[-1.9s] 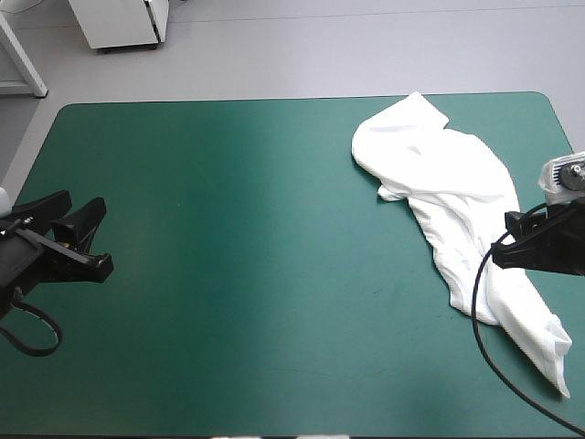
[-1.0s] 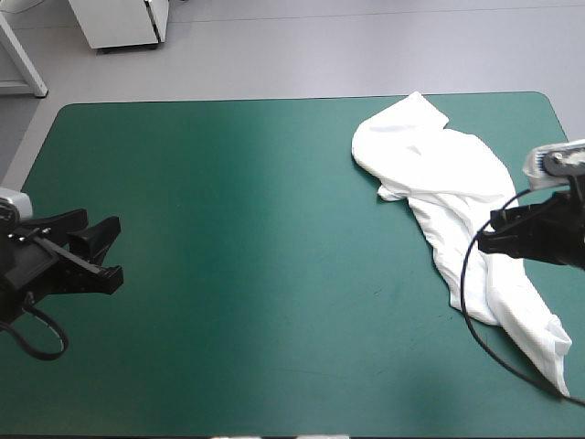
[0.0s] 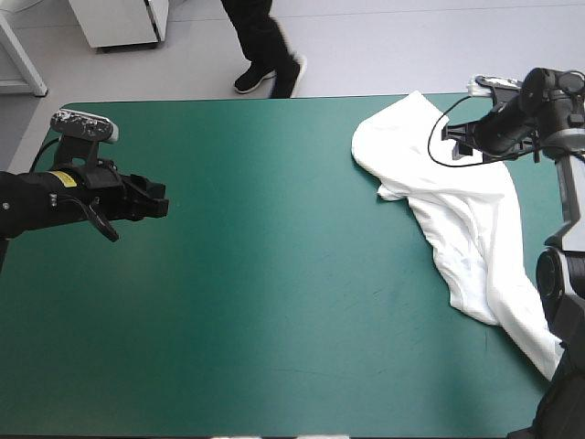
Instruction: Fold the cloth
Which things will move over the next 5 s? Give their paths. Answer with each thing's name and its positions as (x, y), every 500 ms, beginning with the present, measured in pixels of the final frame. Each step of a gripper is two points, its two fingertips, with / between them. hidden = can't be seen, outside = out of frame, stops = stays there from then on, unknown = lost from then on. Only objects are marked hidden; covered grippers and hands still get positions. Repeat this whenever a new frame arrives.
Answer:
white t-shirt: (463, 219) (454, 218) (446, 217) (370, 223) (290, 266) stops
left gripper: (154, 186)/(165, 187) (156, 186)/(167, 188) (159, 186)/(170, 188) (133, 204)/(152, 208) (115, 203)/(145, 214) (116, 211)/(138, 220) (118, 220)/(131, 227) (145, 233)/(156, 242) (173, 245)/(182, 257) (194, 260)/(201, 270) (206, 276)/(209, 282)
right gripper: (454, 156)/(473, 154) (437, 184)/(449, 182) (420, 211)/(425, 211) (317, 242)/(321, 243) (246, 305)/(251, 306) (313, 270)/(326, 284) (380, 234)/(402, 261) (396, 255)/(418, 282) (411, 275)/(433, 303) (423, 299)/(445, 326) (429, 327)/(451, 353)

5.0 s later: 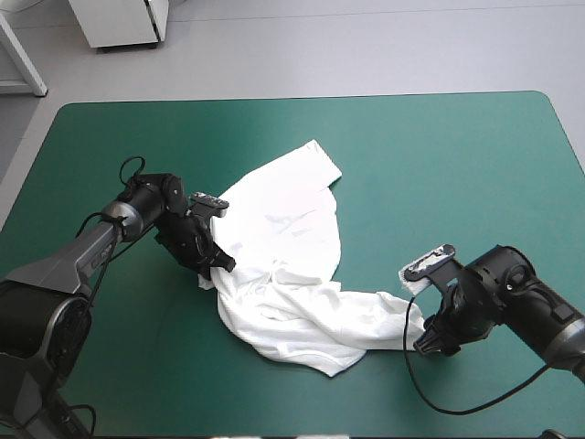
white t-shirt: (290, 267) (290, 267) (289, 266) (290, 255) (315, 218) (316, 342) (321, 305) (327, 269) (328, 266) (330, 268) (331, 270)
left gripper: (206, 276)/(209, 282) (206, 279)/(209, 283) (201, 269)/(205, 272) (165, 228)/(169, 232) (57, 146)/(63, 154) outside outside (194, 89)/(198, 93) (211, 114)/(216, 119) (195, 125)/(205, 129) (175, 138)/(191, 141)
right gripper: (429, 327)/(451, 353) (416, 343)/(426, 352) (404, 330)/(409, 332) (416, 223)/(421, 227) (532, 109)/(539, 105) outside outside (452, 121)/(459, 123) (441, 137)/(448, 139) (441, 150)/(453, 152) (445, 167)/(463, 171)

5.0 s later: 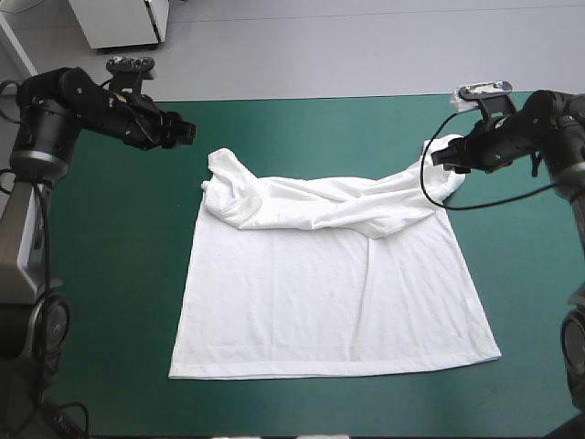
white t-shirt: (331, 270) (331, 270) (331, 270) (331, 270) (331, 270) (331, 270) (332, 270) (330, 266) (328, 235) (321, 214) (313, 196)
left gripper: (175, 138)/(191, 141) (170, 302)/(188, 300) (158, 375)/(172, 375) (162, 364)/(176, 370) (178, 363)/(186, 370) (188, 369)/(193, 373) (193, 373)/(197, 376) (191, 346)/(196, 349) (186, 252)/(190, 256) outside outside
right gripper: (445, 167)/(463, 171) (454, 250)/(470, 281) (469, 296)/(486, 329) (472, 301)/(490, 332) (477, 327)/(496, 355) (475, 343)/(489, 360) (473, 355)/(480, 360) (453, 328)/(458, 330) (445, 249)/(451, 253) outside outside

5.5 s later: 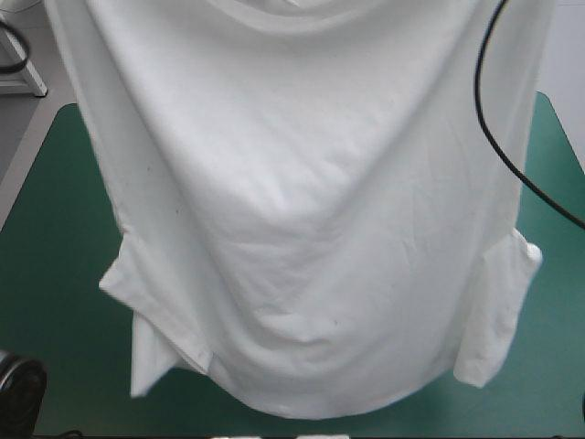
white t-shirt: (306, 178) (310, 154) (313, 129) (319, 128) (330, 166) (338, 207) (343, 249) (342, 256) (341, 262) stops
left gripper: outside outside outside (191, 101)/(196, 104) (185, 200)/(190, 202) (181, 289)/(186, 292) (179, 364)/(184, 368) (177, 373)/(182, 383) (174, 383)/(181, 397) (152, 269)/(169, 278) (193, 225)/(209, 229)
right gripper: outside outside outside (457, 103)/(464, 106) (483, 191)/(489, 194) (502, 277)/(507, 281) (510, 360)/(515, 364) (500, 366)/(511, 385) (490, 372)/(506, 406) (514, 294)/(540, 308) (458, 214)/(476, 237)

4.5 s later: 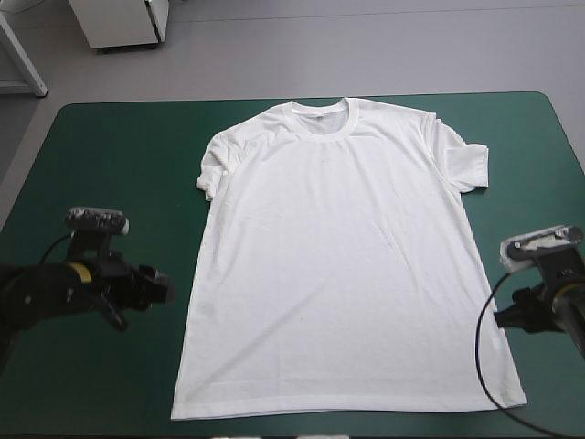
white t-shirt: (341, 263) (341, 263) (341, 263) (341, 263) (341, 263) (340, 261) (337, 252) (328, 228) (310, 152) (320, 98) (328, 146)
left gripper: (151, 270)/(168, 279) (193, 225)/(209, 229) (199, 227)/(215, 232) (202, 230)/(214, 234) (205, 233)/(213, 236) (206, 227)/(210, 230) (199, 195)/(204, 198) (178, 151)/(183, 155) (130, 68)/(135, 71) (159, 48)/(164, 52) (173, 143)/(178, 147)
right gripper: (516, 295)/(541, 309) (458, 214)/(476, 238) (456, 208)/(488, 208) (453, 211)/(482, 213) (450, 215)/(477, 218) (449, 211)/(471, 214) (451, 183)/(464, 186) (459, 146)/(464, 148) (476, 73)/(481, 76) (470, 41)/(476, 45) (458, 113)/(464, 116)

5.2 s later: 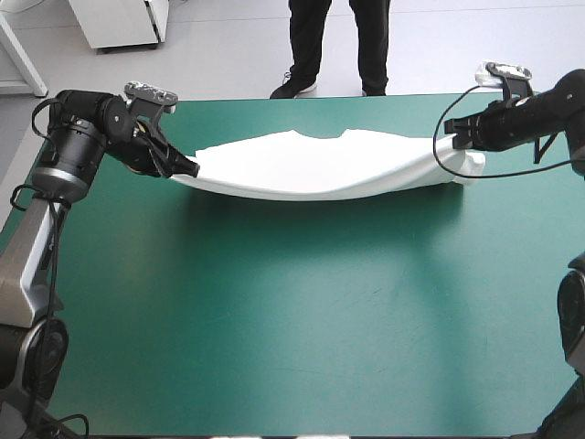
white t-shirt: (331, 165) (324, 198) (324, 217) (325, 225) (325, 227) (325, 229) (325, 230) (324, 230) stops
left gripper: (174, 171)/(178, 175) (175, 221)/(180, 224) (172, 256)/(177, 259) (166, 252)/(172, 256) (158, 219)/(167, 226) (149, 187)/(161, 196) (149, 186)/(161, 195) (143, 187)/(155, 195) (142, 188)/(156, 196) (140, 188)/(156, 196) (125, 188)/(149, 197)
right gripper: (453, 144)/(459, 146) (455, 229)/(461, 231) (456, 258)/(462, 260) (456, 262)/(467, 264) (456, 249)/(474, 250) (456, 236)/(481, 236) (462, 236)/(468, 236) (451, 211)/(456, 213) (401, 217)/(406, 219) (389, 240)/(395, 241) (385, 231)/(400, 230)

